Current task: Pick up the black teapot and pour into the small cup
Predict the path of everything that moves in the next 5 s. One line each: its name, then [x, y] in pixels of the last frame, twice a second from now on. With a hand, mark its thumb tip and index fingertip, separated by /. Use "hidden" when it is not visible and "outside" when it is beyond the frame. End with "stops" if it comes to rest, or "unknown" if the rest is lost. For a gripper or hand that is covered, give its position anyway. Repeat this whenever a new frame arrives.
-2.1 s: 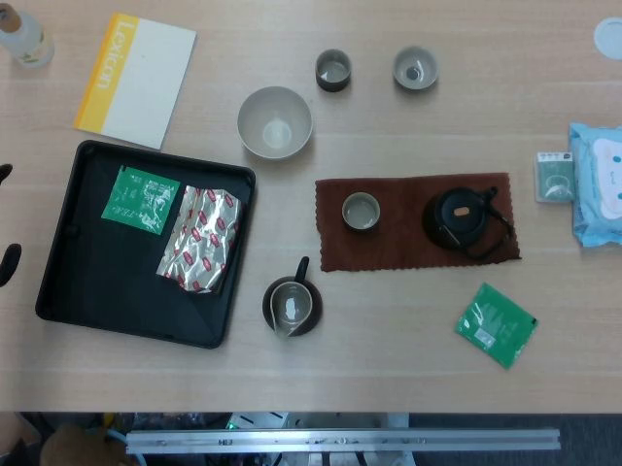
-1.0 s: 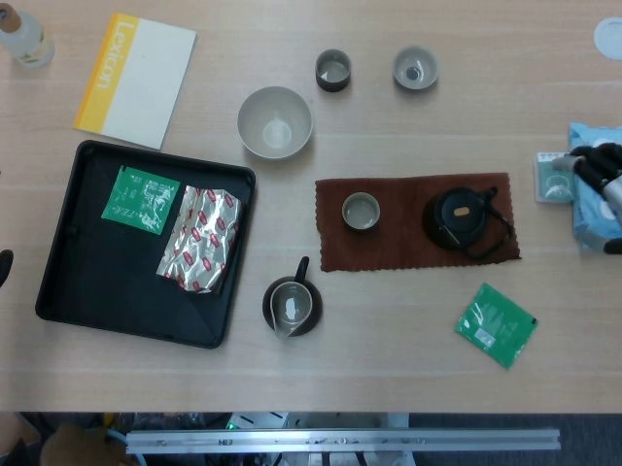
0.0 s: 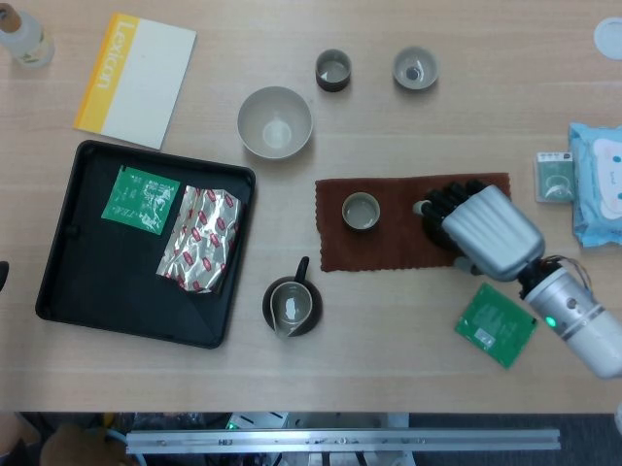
black teapot: [458, 219] [457, 219] [464, 217] [468, 206] [469, 204] [469, 203] [469, 203] [469, 203] [467, 204] [455, 205] [454, 204]
left robot hand: [4, 264]/[0, 183] [12, 268]/[3, 189] [17, 269]/[9, 190] [18, 269]/[10, 190] [19, 270]/[11, 191] [21, 270]/[15, 191] [21, 272]/[14, 193] [25, 274]/[19, 196] [24, 276]/[18, 197] [18, 277]/[10, 198] [16, 278]/[7, 200]
right robot hand: [456, 262]/[416, 208] [458, 260]/[422, 207] [488, 253]/[455, 194] [495, 230]/[462, 172] [497, 238]/[455, 164] [486, 222]/[462, 134] [460, 204]/[462, 141] [469, 198]/[480, 148] [461, 206]/[473, 159] [431, 215]/[438, 166] [432, 215]/[438, 166]

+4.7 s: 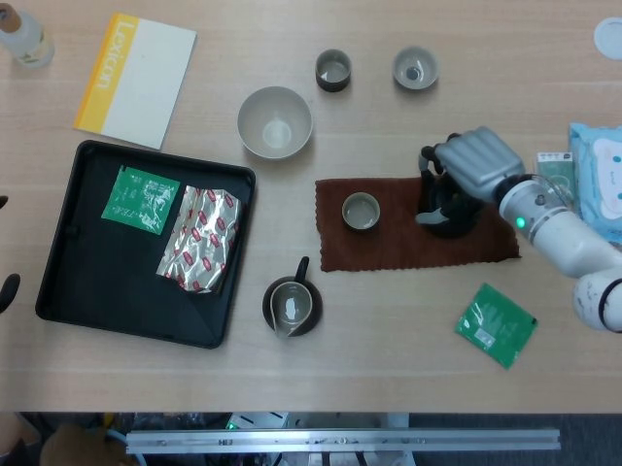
black teapot: [450, 206] [457, 203] [450, 207] [440, 211] [433, 213] stops
right robot hand: [418, 218]/[423, 168] [441, 213]/[449, 164] [424, 215]/[431, 165] [398, 217]/[401, 165] [398, 212]/[401, 158] [428, 201]/[436, 149] [426, 207]/[434, 157] [428, 215]/[434, 169] [433, 221]/[440, 182] [433, 220]/[437, 190] [431, 219]/[434, 198]

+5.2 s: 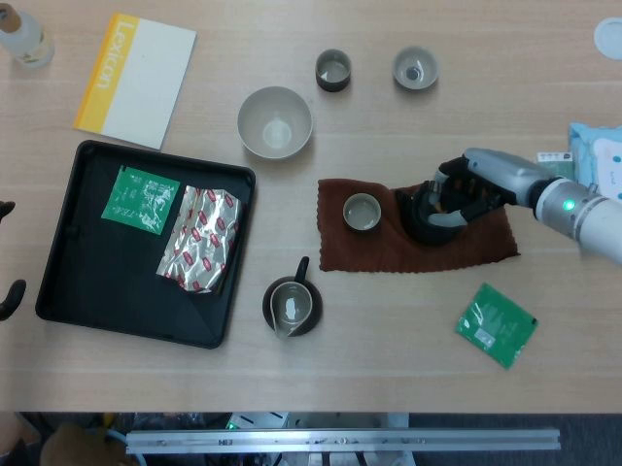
black teapot: [431, 213] [431, 213] [431, 212] [436, 218] [453, 214] [453, 227] [455, 231] [460, 221] [459, 215] [458, 202] [463, 193]
right robot hand: [430, 219]/[433, 201] [429, 220]/[431, 207] [432, 208]/[438, 199] [432, 201]/[442, 191] [439, 205]/[449, 189] [438, 225]/[450, 209] [437, 231]/[451, 217] [436, 213]/[459, 202] [437, 197]/[463, 190] [443, 176]/[464, 173] [445, 176]/[471, 163]

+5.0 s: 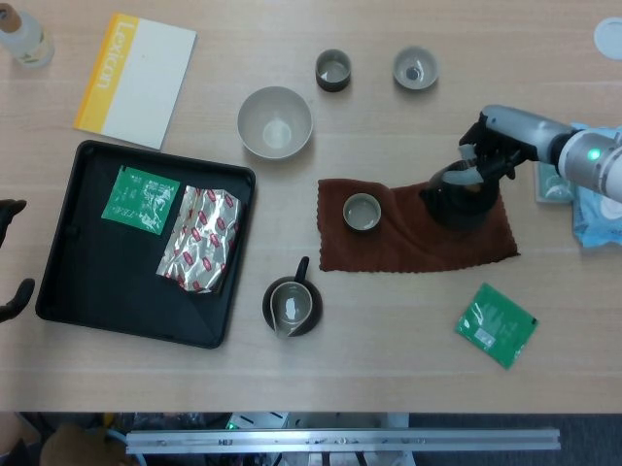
black teapot: [463, 194] [467, 182] [472, 176] [478, 178] [486, 187] [481, 178] [481, 189] [481, 187] [484, 186] [489, 173] [485, 160]
right robot hand: [444, 177]/[470, 164] [452, 171]/[477, 155] [460, 161]/[481, 150] [468, 162]/[487, 153] [468, 180]/[493, 160] [475, 156]/[489, 153] [460, 166]/[486, 157] [467, 140]/[487, 153] [469, 143]/[488, 152] [470, 134]/[490, 143] [461, 127]/[483, 131]

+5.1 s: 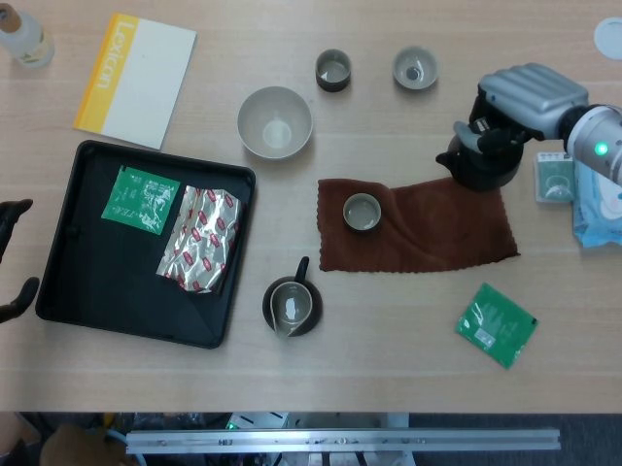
black teapot: [482, 157] [461, 156] [425, 161] [413, 168] [409, 174] [405, 177] [404, 177] [405, 177] [411, 180] [431, 192] [443, 205]
left robot hand: [34, 281]/[30, 202] [32, 278]/[28, 200] [25, 277]/[20, 199] [25, 278]/[19, 200] [24, 279]/[18, 201] [22, 281]/[15, 202] [21, 282]/[14, 203] [22, 282]/[14, 203] [24, 280]/[16, 202] [28, 279]/[21, 200] [32, 280]/[25, 203]
right robot hand: [457, 125]/[479, 128] [426, 136]/[449, 135] [382, 154]/[405, 150] [371, 171]/[391, 163] [366, 186]/[385, 173] [362, 192]/[381, 178] [363, 191]/[381, 178] [362, 189]/[381, 177] [371, 181]/[392, 173] [410, 174]/[429, 173] [436, 184]/[453, 183]

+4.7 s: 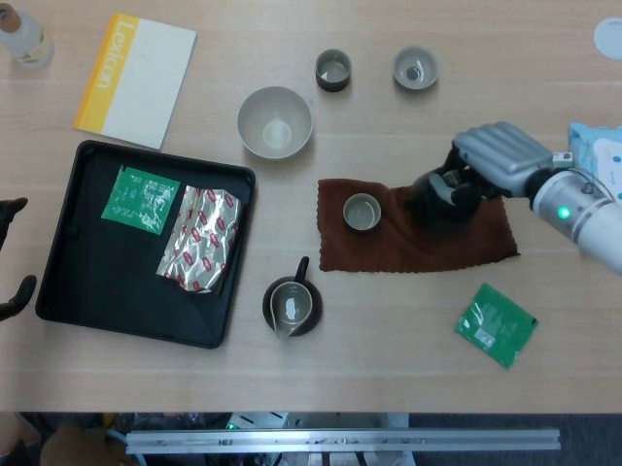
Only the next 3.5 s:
black teapot: [445, 200] [442, 209] [439, 213] [441, 213] stops
left robot hand: [31, 279]/[25, 201] [32, 282]/[25, 204] [31, 281]/[25, 203] [30, 279]/[24, 202] [27, 272]/[19, 195] [18, 248]/[5, 170] [21, 236]/[7, 157] [22, 237]/[10, 157]
right robot hand: [431, 177]/[450, 178] [439, 189]/[455, 187] [440, 188]/[446, 183] [445, 190]/[433, 164] [462, 182]/[434, 134] [547, 156]/[526, 101] [620, 160]/[611, 103] outside

